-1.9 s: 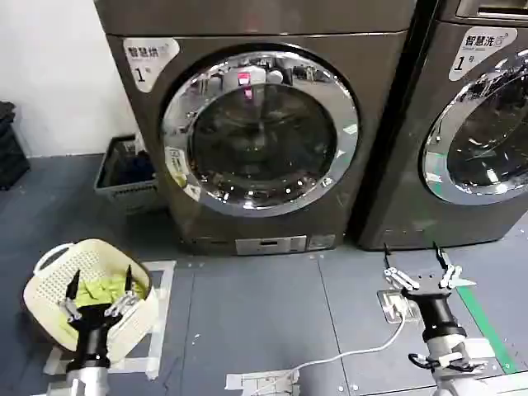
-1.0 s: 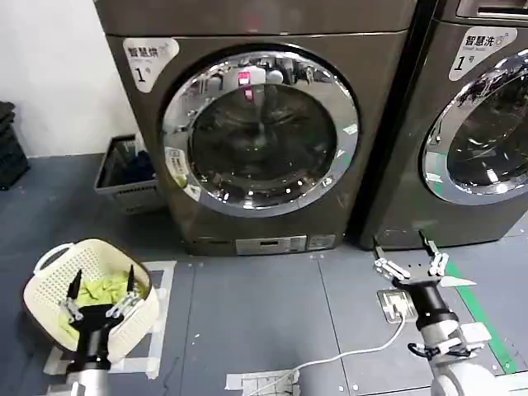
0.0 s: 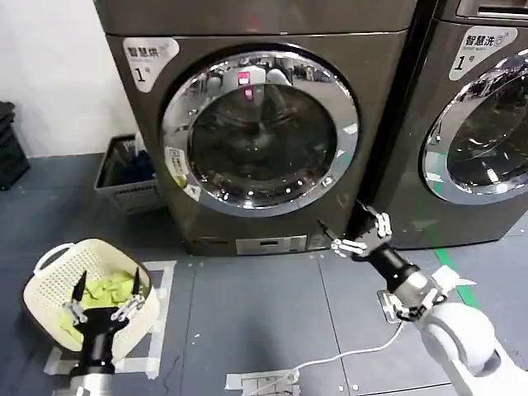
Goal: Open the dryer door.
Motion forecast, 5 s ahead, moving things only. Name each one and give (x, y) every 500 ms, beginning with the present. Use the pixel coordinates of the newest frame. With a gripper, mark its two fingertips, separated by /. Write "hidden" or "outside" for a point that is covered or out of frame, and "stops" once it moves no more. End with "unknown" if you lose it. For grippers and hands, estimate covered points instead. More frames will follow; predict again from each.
right gripper: (318, 219)/(356, 200) (295, 213)/(328, 190) (275, 197)/(307, 173) (256, 187)/(286, 163) (243, 185)/(271, 160) (229, 185)/(257, 160) (214, 181)/(243, 158) (203, 178)/(233, 155) (192, 176)/(222, 152) (178, 177)/(207, 153) (169, 181)/(196, 156)

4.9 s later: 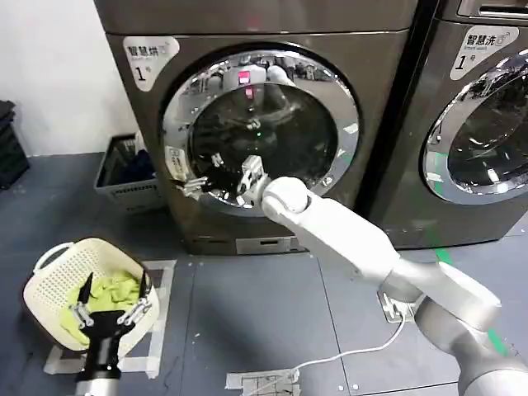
round chrome-rimmed glass dryer door: (260, 134) (260, 133) (260, 132) (260, 133) (259, 136) (258, 139) (259, 149) (262, 159) (265, 169) (269, 180) (285, 190)
left gripper: (92, 272)/(145, 270) (93, 273)/(146, 270) (94, 273)/(146, 271) (94, 273)/(147, 271) (95, 272)/(147, 270) (95, 271)/(147, 269) (95, 259)/(146, 262) (101, 244)/(149, 249) (111, 225)/(156, 233) (120, 206)/(163, 216) (170, 198)/(205, 220)
right gripper: (169, 181)/(196, 156) (168, 182)/(194, 156) (166, 183)/(191, 155) (165, 187)/(188, 158) (165, 198)/(186, 165) (166, 209)/(184, 172) (175, 231)/(189, 186) (185, 254)/(197, 203) (196, 279)/(208, 223) (208, 304)/(219, 243) (252, 309)/(255, 243)

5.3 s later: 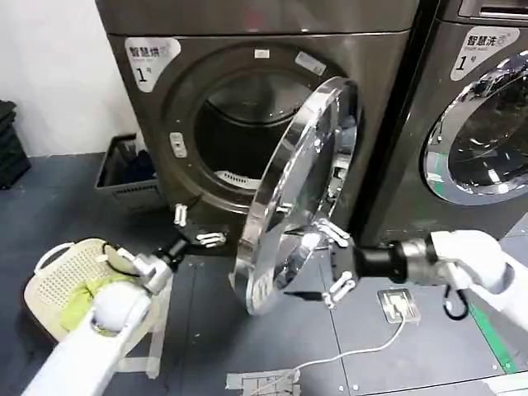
round chrome-rimmed glass dryer door: (297, 195) (306, 198) (309, 200) (357, 209) (405, 218) (425, 211) (437, 200) (450, 189) (452, 181) (453, 174) (452, 171)
left gripper: (202, 194)/(233, 221) (243, 200)/(267, 232) (266, 199)/(285, 230) (295, 198)/(318, 231) (325, 197)/(350, 231) (344, 195)/(371, 228) (361, 192)/(389, 224) (377, 190)/(408, 219) (376, 194)/(406, 226) (374, 197)/(405, 233) (345, 198)/(378, 233)
right gripper: (284, 293)/(285, 232) (330, 257)/(342, 208) (414, 261)/(444, 219) outside outside outside outside outside outside outside outside

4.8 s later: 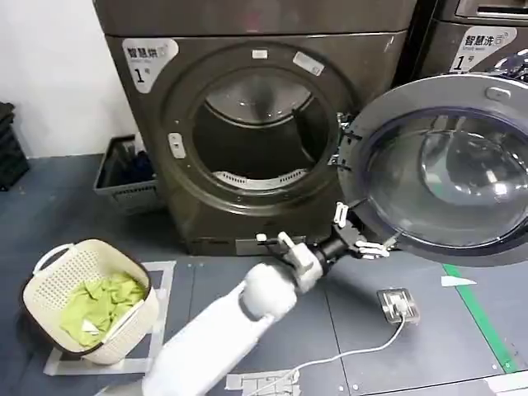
left gripper: (367, 198)/(399, 234) (312, 197)/(346, 230) (215, 205)/(252, 224) (146, 225)/(184, 224) (110, 254)/(147, 240) (97, 288)/(132, 267) (83, 309)/(117, 284) (72, 309)/(108, 284) stops

